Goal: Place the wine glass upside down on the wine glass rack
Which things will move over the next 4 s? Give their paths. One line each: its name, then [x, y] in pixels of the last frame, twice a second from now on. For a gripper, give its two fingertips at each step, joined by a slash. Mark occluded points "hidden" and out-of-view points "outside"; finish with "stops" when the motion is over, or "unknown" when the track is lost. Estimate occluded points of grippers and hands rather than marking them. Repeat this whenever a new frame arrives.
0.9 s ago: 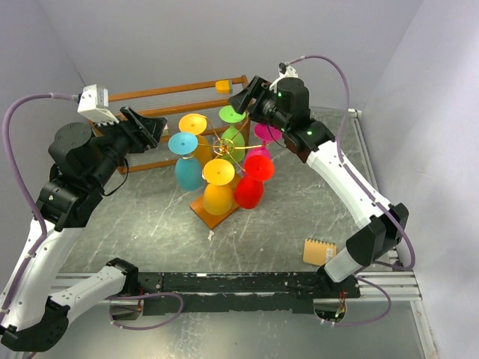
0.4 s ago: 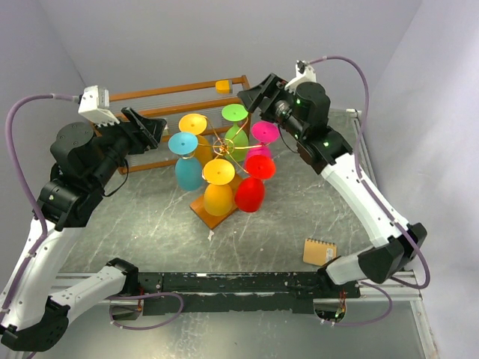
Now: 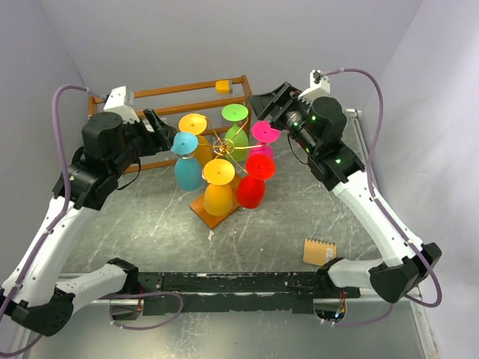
left gripper: [177, 131]/[169, 148] [180, 139]/[171, 155] [175, 146]/[166, 162] [178, 152]/[166, 168] [181, 157]/[167, 173] [185, 163]/[168, 178] [181, 165]/[162, 184] [161, 164]/[147, 189] [127, 163]/[121, 194]
right gripper: [249, 97]/[260, 118] [251, 100]/[261, 121] [251, 102]/[261, 123] [251, 103]/[261, 123] [251, 103]/[262, 124] [252, 103]/[263, 124] [268, 120]/[278, 141] [297, 142]/[302, 165] [333, 161]/[332, 186]

